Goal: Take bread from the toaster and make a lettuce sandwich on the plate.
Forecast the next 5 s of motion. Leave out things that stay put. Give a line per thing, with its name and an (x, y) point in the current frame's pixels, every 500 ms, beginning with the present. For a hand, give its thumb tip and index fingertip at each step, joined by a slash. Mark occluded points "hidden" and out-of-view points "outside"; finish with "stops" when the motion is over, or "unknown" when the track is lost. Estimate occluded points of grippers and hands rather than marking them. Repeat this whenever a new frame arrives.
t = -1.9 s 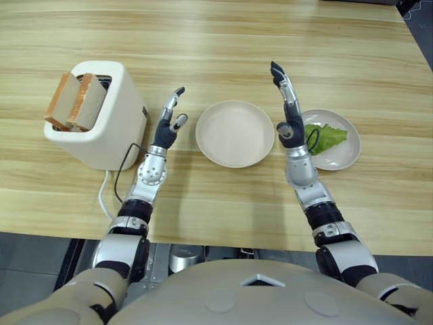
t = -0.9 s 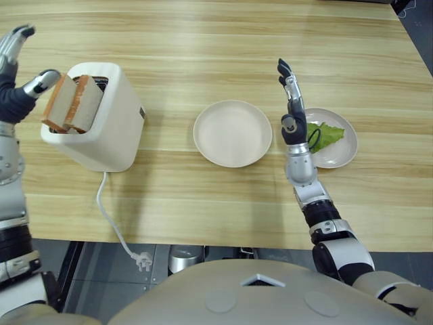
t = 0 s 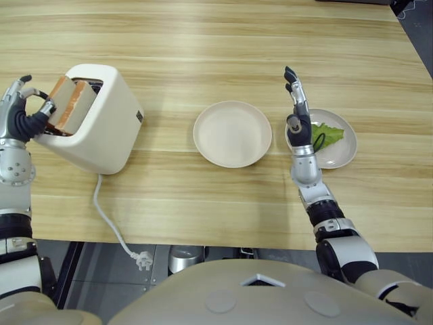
slice of white bread: (64, 107) (58, 34) (131, 78) (204, 123) (229, 128) (237, 128) (238, 133) (237, 133) (236, 133) (231, 141) (231, 141)
green lettuce leaf: (319, 136) (321, 137) (320, 137) (319, 137) (321, 136) (322, 136) (319, 136) (277, 138) (236, 139) (223, 134) (224, 133)
glossy greyish plate: (321, 139) (325, 139) (326, 139) (327, 139) (332, 133) (334, 128) (332, 129) (329, 128) (327, 127) (323, 125) (323, 125)
left robot hand: (53, 102)/(50, 99) (32, 13)/(27, 5) (117, 51)/(116, 47) (202, 89)/(205, 88) (229, 93)/(233, 93) (227, 86)/(229, 82) (204, 76)/(200, 63) outside outside (69, 77)/(22, 5) (85, 103)/(46, 58)
right robot hand: (292, 120)/(287, 67) (288, 116)/(283, 64) (301, 130)/(302, 87) (314, 145)/(320, 110) (316, 143)/(318, 114) (315, 139)/(312, 113) (313, 137)/(309, 112) (271, 134)/(263, 113) (229, 131)/(217, 114) (231, 156)/(222, 121) (236, 147)/(227, 109)

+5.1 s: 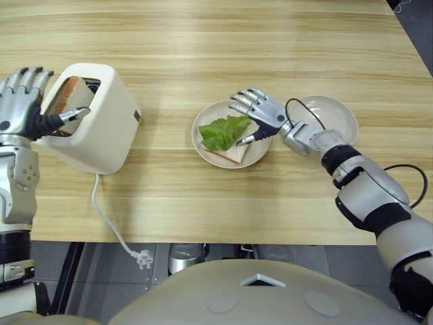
slice of white bread: (72, 108) (74, 92) (111, 58) (212, 85) (221, 101) (230, 117) (235, 125) (232, 126) (230, 128) (224, 126) (218, 125)
green lettuce leaf: (224, 133) (225, 132) (229, 132) (228, 133) (227, 136) (226, 139) (226, 141) (225, 141) (223, 141) (217, 139) (210, 136)
left robot hand: (89, 110)/(52, 72) (76, 96)/(52, 67) (101, 56)/(85, 39) (197, 78)/(188, 70) (207, 94)/(198, 87) (217, 111)/(209, 104) (224, 118)/(216, 113) (223, 119)/(215, 114) (224, 120)/(213, 116) (213, 110)/(209, 95) (205, 99)/(196, 65)
right robot hand: (237, 144)/(229, 106) (250, 123)/(247, 77) (256, 117)/(256, 70) (260, 114)/(263, 67) (257, 131)/(253, 85) (253, 147)/(242, 104) (250, 174)/(230, 134) (247, 181)/(227, 145) (245, 179)/(225, 146) (244, 181)/(224, 148) (245, 185)/(223, 152)

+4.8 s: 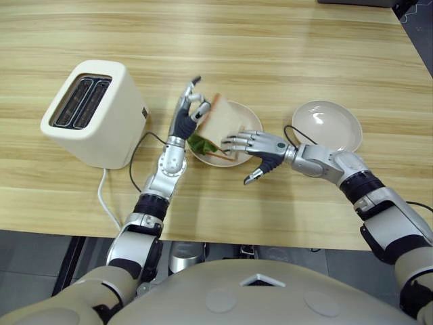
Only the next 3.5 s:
slice of white bread: (225, 138) (225, 139) (224, 139) (224, 139) (218, 131) (214, 112) (215, 92) (218, 91)
slice of white bread: (220, 124) (216, 127) (216, 127) (215, 127) (209, 120) (207, 101) (209, 80) (212, 80)
green lettuce leaf: (210, 136) (210, 135) (210, 135) (210, 135) (205, 129) (202, 111) (204, 91) (208, 91)
round beige plate: (225, 134) (225, 135) (225, 135) (225, 135) (219, 127) (215, 107) (216, 87) (219, 87)
left robot hand: (208, 104)/(200, 77) (200, 92)/(192, 51) (190, 109)/(188, 93) (195, 164)/(199, 156) (203, 180)/(208, 172) (209, 152)/(213, 141) (204, 127)/(210, 107) (159, 120)/(166, 81)
right robot hand: (244, 183)/(223, 150) (245, 187)/(224, 155) (246, 158)/(240, 144) (247, 173)/(241, 166) (239, 177)/(231, 170) (230, 149)/(225, 138) (234, 125)/(232, 99) (271, 130)/(266, 63)

